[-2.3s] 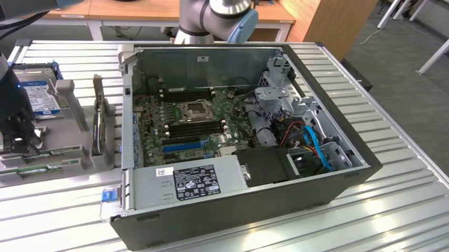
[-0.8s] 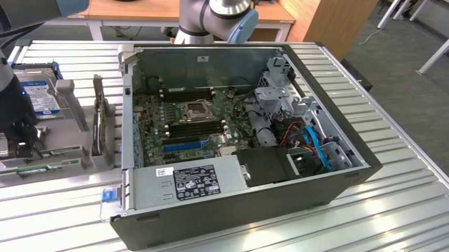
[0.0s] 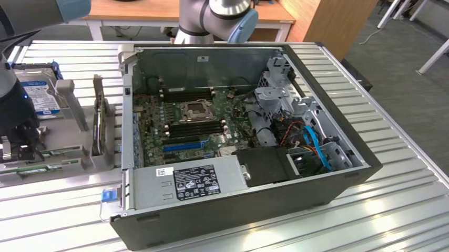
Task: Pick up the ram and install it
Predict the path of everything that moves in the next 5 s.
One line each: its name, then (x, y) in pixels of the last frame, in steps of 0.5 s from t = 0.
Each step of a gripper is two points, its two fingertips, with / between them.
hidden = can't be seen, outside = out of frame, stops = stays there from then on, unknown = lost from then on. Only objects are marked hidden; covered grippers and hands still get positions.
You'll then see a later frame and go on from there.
black robot gripper: (32, 161)/(34, 150) (33, 163)/(35, 152) (34, 164)/(36, 153) (35, 165)/(37, 154) (35, 166)/(37, 156) (36, 169)/(38, 159) (36, 170)/(38, 160) stops

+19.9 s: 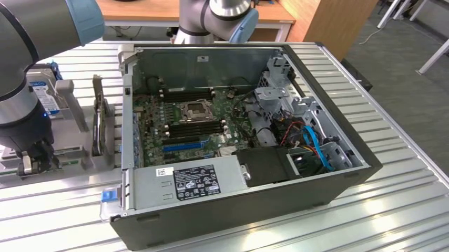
green RAM stick: (38, 169) (38, 169) (38, 169) (38, 169) (38, 169) (38, 169) (37, 168) (36, 167) (35, 165) (33, 162) (31, 159)
black robot gripper: (46, 169)/(47, 167) (46, 169)/(47, 167) (46, 169)/(46, 167) (46, 169)/(46, 167) (46, 169)/(46, 167) (46, 169)/(46, 167) (45, 167)/(45, 165) (43, 165)/(44, 162) (41, 163)/(42, 160) (39, 161)/(40, 158) (37, 158)/(38, 155)

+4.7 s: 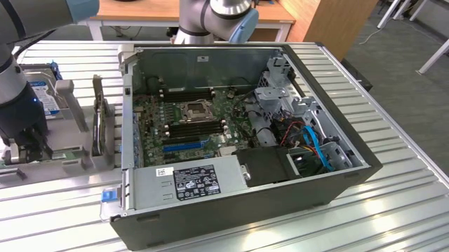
green RAM stick: (32, 161) (30, 158) (27, 155) (24, 151) (21, 147) (18, 142) (14, 137) (12, 133) (9, 129) (6, 124) (3, 119)
black robot gripper: (39, 160)/(39, 157) (36, 157)/(37, 154) (34, 153)/(35, 151) (31, 150)/(32, 147) (28, 145)/(29, 143) (25, 141)/(25, 138) (21, 136)/(22, 133) (18, 132)/(19, 129) (15, 127)/(16, 124) (12, 122)/(13, 119) (9, 117)/(10, 114)

